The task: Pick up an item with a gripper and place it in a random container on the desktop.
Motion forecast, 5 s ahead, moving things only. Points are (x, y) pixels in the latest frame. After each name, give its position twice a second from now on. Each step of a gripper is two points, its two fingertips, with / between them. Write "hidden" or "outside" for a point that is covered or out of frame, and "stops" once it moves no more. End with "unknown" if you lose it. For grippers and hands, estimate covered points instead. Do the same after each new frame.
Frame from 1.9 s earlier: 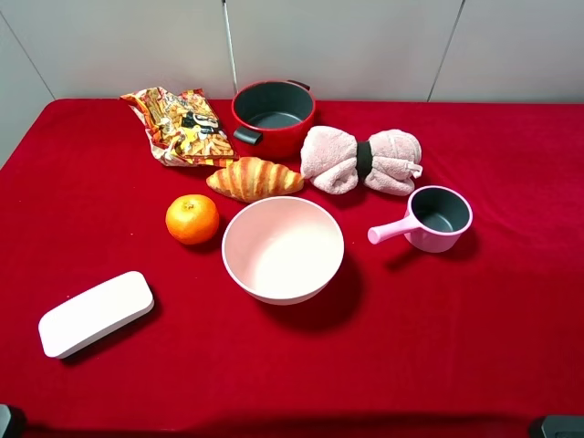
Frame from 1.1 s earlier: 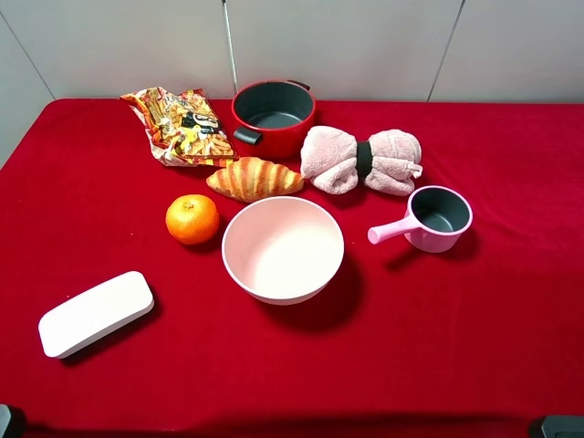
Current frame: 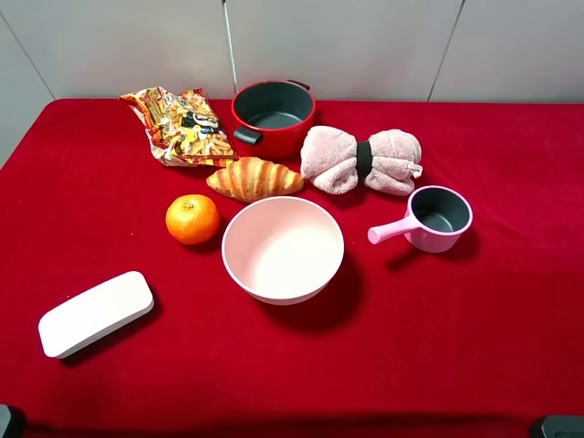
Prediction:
black robot gripper: outside (6, 247)/(3, 242) (26, 285)/(21, 277) (52, 301)/(46, 293) (77, 318)/(71, 309) (92, 332)/(80, 312) (98, 335)/(77, 300) (100, 336)/(76, 293) (104, 340)/(78, 294) (114, 343)/(87, 296) (112, 339)/(88, 297)

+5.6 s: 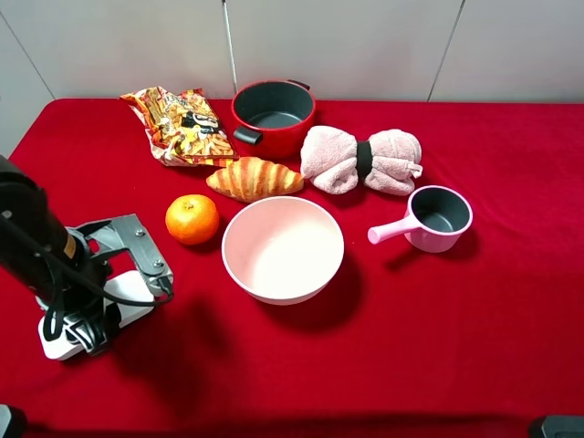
white glasses case: (96, 315) (91, 305) (89, 294) (96, 269) (121, 244) (171, 224) (218, 210) (255, 214) (292, 217) (293, 217) (293, 247)
black robot gripper: (109, 335)/(89, 299) (105, 327)/(84, 289) (106, 317)/(83, 278) (116, 289)/(90, 251) (144, 263)/(116, 225) (195, 241)/(166, 205) (243, 227)/(213, 191) (280, 234)/(250, 196) (318, 241)/(287, 202) (318, 241)/(287, 202) (323, 245)/(283, 197)

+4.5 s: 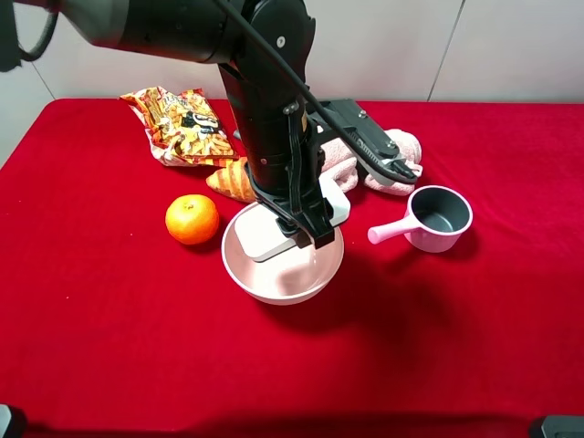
white glasses case: (293, 217) (293, 247) stops
black robot gripper: (318, 241)/(287, 202) (323, 244)/(283, 197) (325, 240)/(288, 200) (285, 218)/(264, 196) (255, 195)/(245, 184) outside outside outside outside outside outside

